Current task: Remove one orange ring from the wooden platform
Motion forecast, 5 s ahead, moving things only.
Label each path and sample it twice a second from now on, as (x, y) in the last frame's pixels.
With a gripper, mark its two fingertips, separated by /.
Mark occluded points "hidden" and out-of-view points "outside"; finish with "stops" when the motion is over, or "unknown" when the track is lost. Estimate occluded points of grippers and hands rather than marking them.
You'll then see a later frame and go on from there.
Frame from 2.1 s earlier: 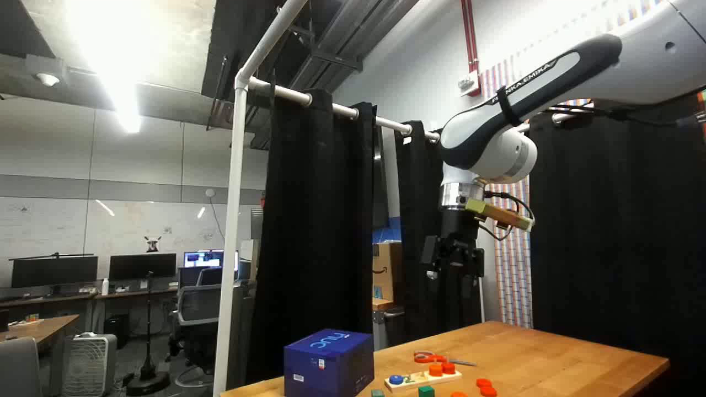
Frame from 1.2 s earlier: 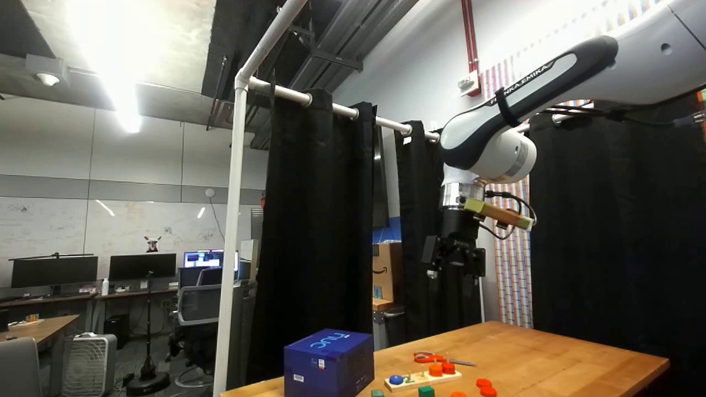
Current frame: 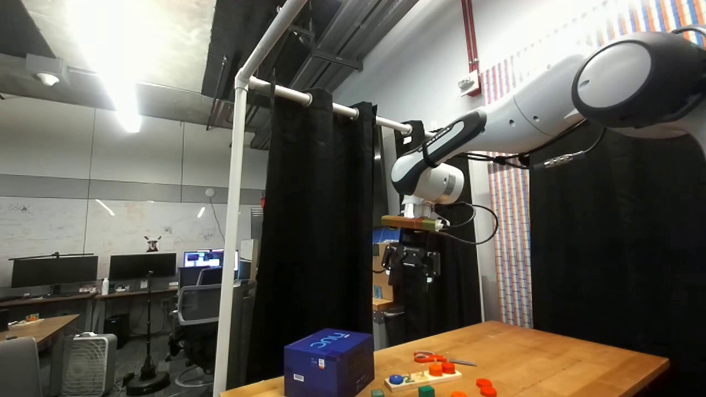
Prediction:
gripper: (425, 292)/(394, 286) (430, 310)/(405, 305) (426, 332)/(410, 326) (422, 351)/(417, 343) (439, 360)/(437, 349) (439, 349)/(434, 337) (434, 351)/(426, 339) (433, 355)/(422, 344) (442, 362)/(428, 352) (444, 367)/(430, 357) (445, 370)/(430, 361)

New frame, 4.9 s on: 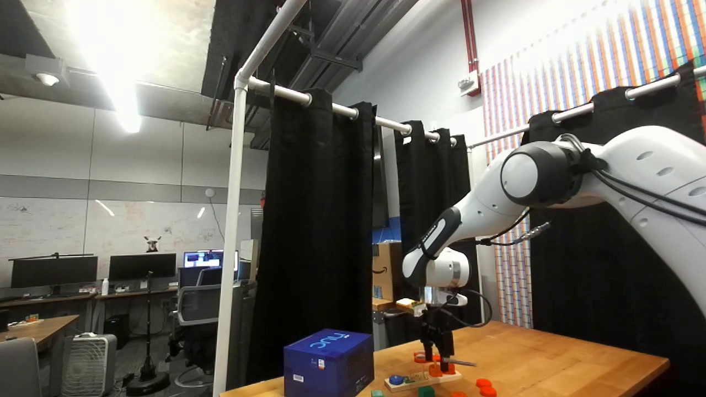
orange ring: (436, 367) (436, 367) (436, 366) (436, 351) (460, 355) (497, 374) (537, 393) (547, 393) (541, 390) stops
gripper: (445, 370)/(430, 361) (441, 373)/(432, 367) (440, 372)/(433, 368) (439, 356)/(432, 351) (452, 347)/(446, 343) (501, 379)/(493, 373) outside/(536, 391) (550, 395)/(541, 388) (543, 391)/(532, 382) (544, 385)/(524, 370) (551, 346)/(519, 333)

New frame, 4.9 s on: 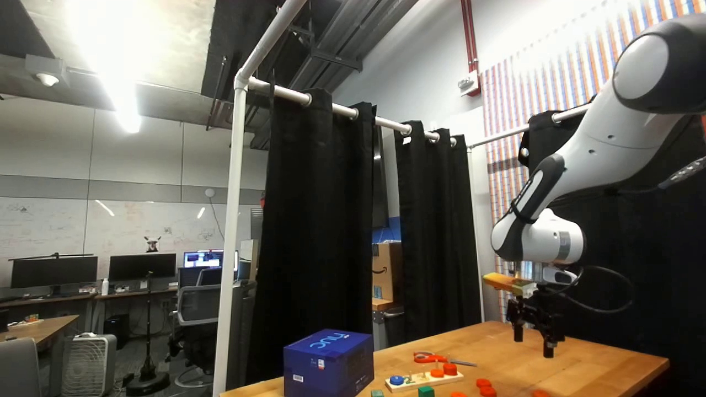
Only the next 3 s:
gripper: (548, 357)/(519, 343) (579, 320)/(535, 310) (644, 299)/(586, 297) (667, 292)/(612, 295) (651, 277)/(612, 282) (639, 271)/(619, 275) (627, 270)/(607, 273)

